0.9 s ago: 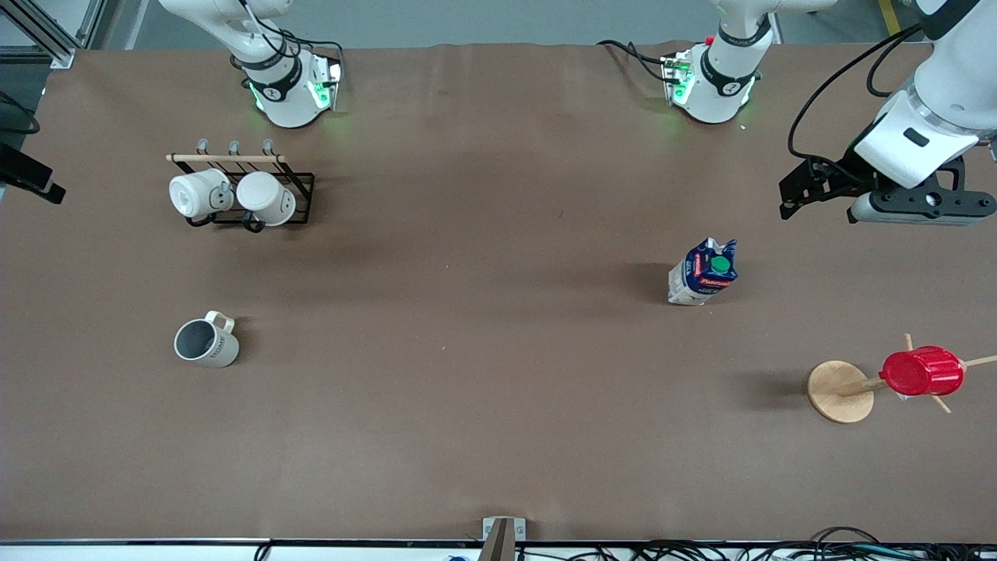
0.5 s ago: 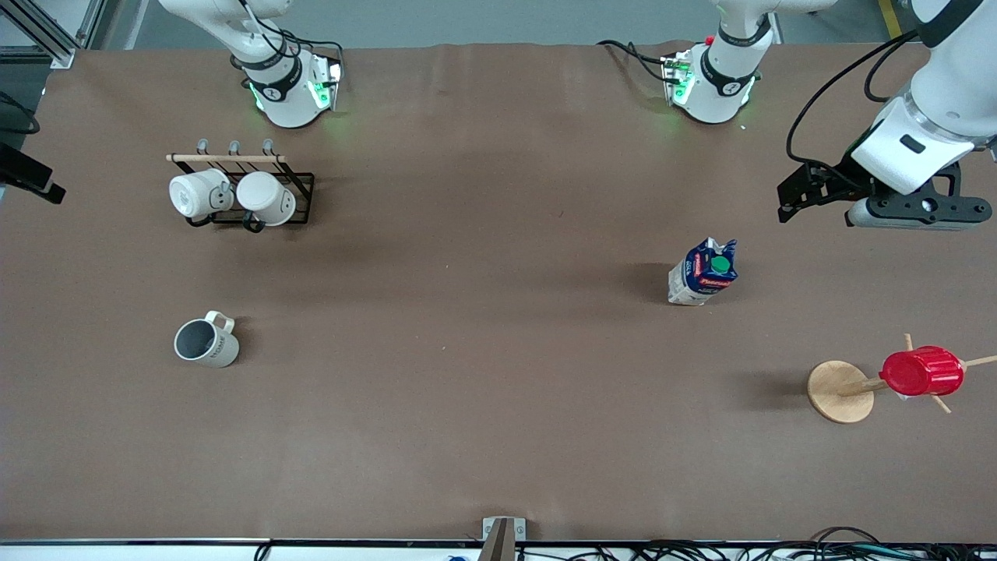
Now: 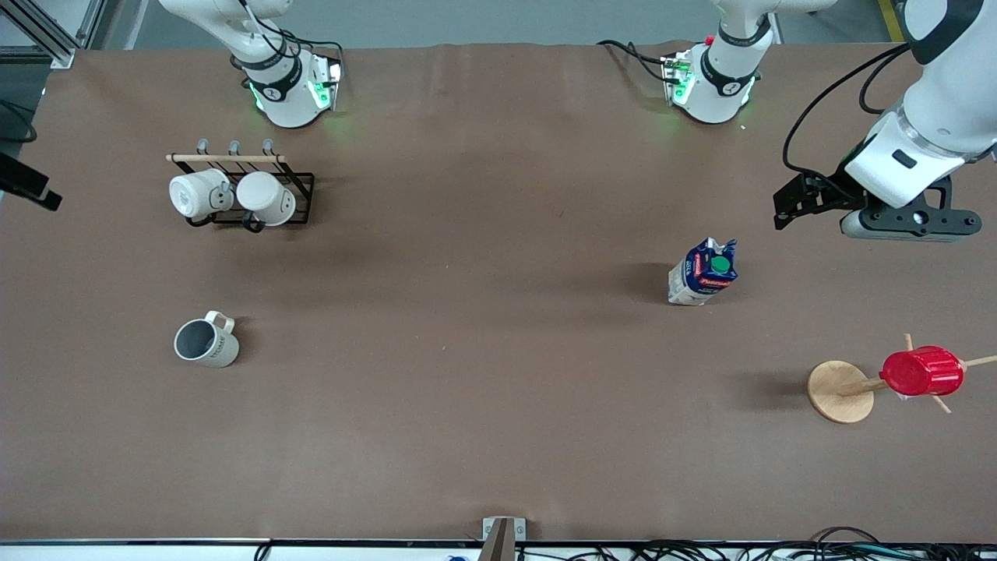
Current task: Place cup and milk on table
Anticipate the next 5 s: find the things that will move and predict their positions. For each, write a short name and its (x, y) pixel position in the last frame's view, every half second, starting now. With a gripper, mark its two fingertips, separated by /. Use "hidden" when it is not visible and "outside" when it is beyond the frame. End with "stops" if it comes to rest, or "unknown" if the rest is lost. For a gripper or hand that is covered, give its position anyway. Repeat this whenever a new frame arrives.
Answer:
grey mug: (206, 340) (206, 340) (206, 340) (206, 340) (207, 346) (260, 331) (400, 307) (495, 313) (503, 312) stops
blue and white milk carton: (703, 273) (703, 273) (703, 273) (703, 273) (703, 273) (703, 273) (703, 273) (703, 273) (698, 281) (672, 306) (614, 315)
robot's left gripper: (779, 225)/(839, 228) (777, 231)/(837, 234) (772, 255)/(828, 256) (745, 269)/(795, 270) (720, 265)/(766, 268) (712, 261)/(757, 264) (701, 260)/(744, 264) (700, 261)/(737, 264) (708, 266)/(728, 267) (683, 291)/(705, 294) (622, 303)/(643, 304)
robot's right gripper: outside/(56, 205) (71, 294)/(124, 298) (136, 333)/(180, 333) (164, 345)/(194, 346) (182, 349)/(184, 349) (219, 338)/(221, 338) (377, 312)/(379, 312) (474, 315)/(476, 315) (481, 315)/(483, 315) (477, 309)/(491, 310) (388, 298)/(439, 308)

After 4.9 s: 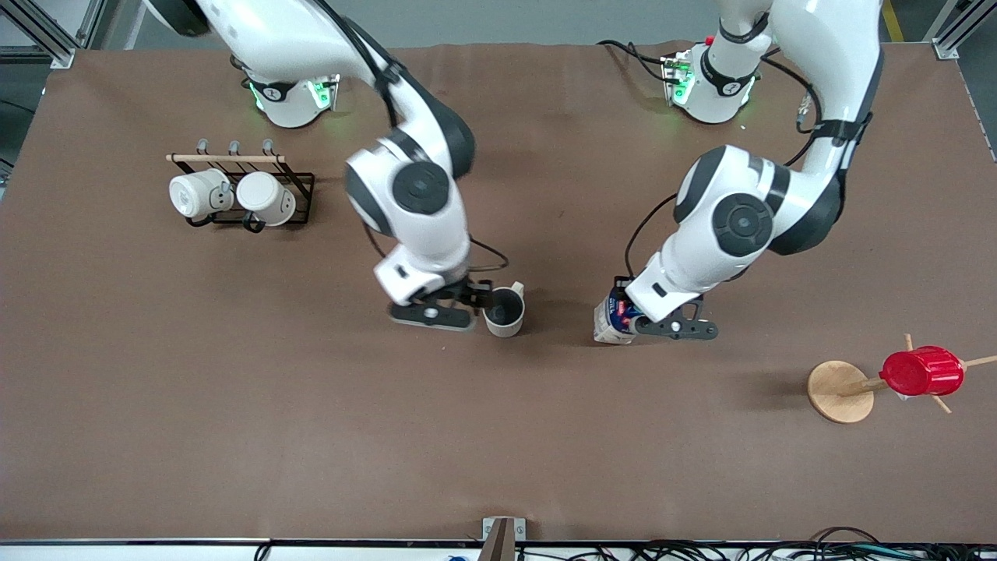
blue and white milk carton: (620, 315) (596, 315) (573, 316) (559, 317) stops
robot's left gripper: (628, 301)/(649, 303) (607, 301)/(628, 302) (568, 300)/(589, 301) (553, 304)/(574, 305) (551, 304)/(576, 305) (548, 294)/(596, 295) (602, 300)/(655, 296) (703, 280)/(762, 277) (755, 266)/(816, 265) (813, 253)/(880, 256) (824, 234)/(891, 239)
robot's right gripper: (435, 305)/(476, 310) (222, 283)/(279, 304) (60, 228)/(125, 247) outside/(48, 200) outside/(34, 199) stops

